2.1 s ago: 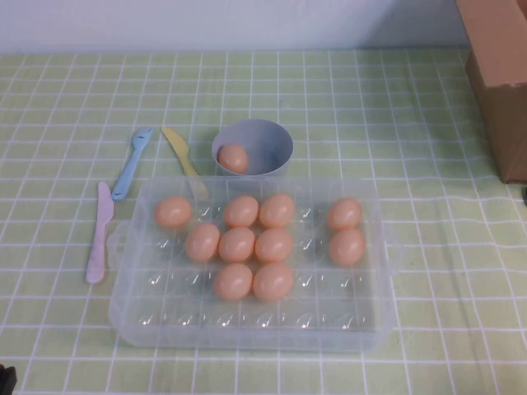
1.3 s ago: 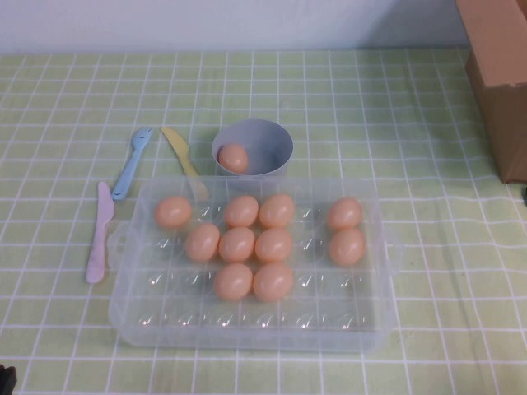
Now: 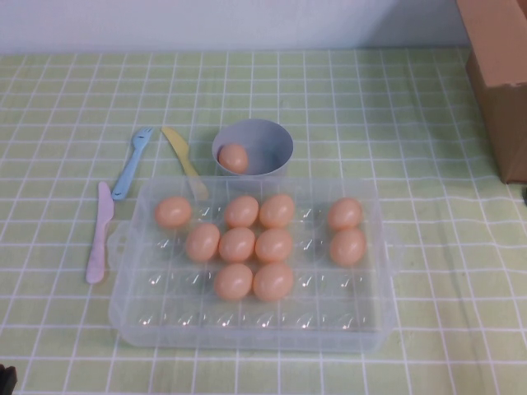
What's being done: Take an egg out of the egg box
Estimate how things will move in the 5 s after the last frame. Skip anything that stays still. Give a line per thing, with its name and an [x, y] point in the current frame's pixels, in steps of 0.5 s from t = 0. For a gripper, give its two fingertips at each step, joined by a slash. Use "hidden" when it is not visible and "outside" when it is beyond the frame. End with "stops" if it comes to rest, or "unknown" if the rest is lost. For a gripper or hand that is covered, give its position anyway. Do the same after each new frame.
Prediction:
robot's right gripper: outside outside [479, 264]/[479, 264] [352, 267]/[354, 264] [315, 245]/[348, 231] [330, 263]/[347, 233] [329, 258]/[351, 231] [337, 256]/[360, 230] [334, 247]/[357, 221] [334, 253]/[357, 227] [336, 254]/[358, 228]

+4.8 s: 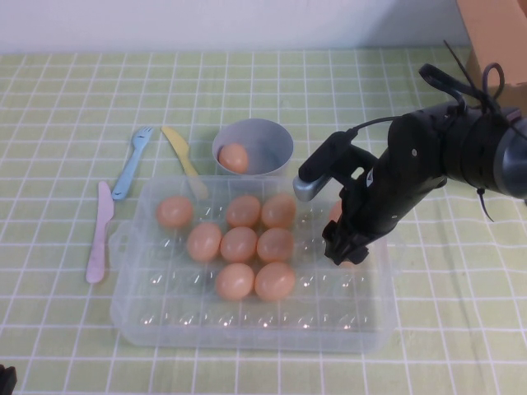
brown egg: [349, 248] [352, 247] [354, 248] hidden hidden hidden hidden hidden hidden [265, 166] [265, 166]
robot's right gripper: [334, 253]/[357, 227] [338, 250]/[358, 221] [341, 257]/[360, 229] [343, 262]/[361, 235] [301, 183]/[330, 164] [255, 145]/[283, 133] [249, 159]/[276, 147] [249, 161]/[277, 147] [252, 165]/[280, 151] [335, 164]/[336, 164] [470, 266]/[471, 266]

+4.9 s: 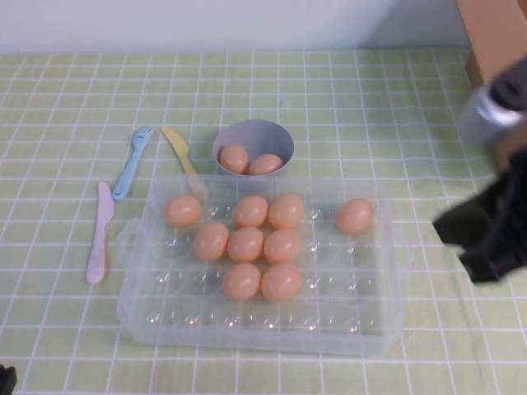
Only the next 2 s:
robot's right gripper: [441, 227]/[441, 226] [503, 294]/[503, 294] outside outside outside

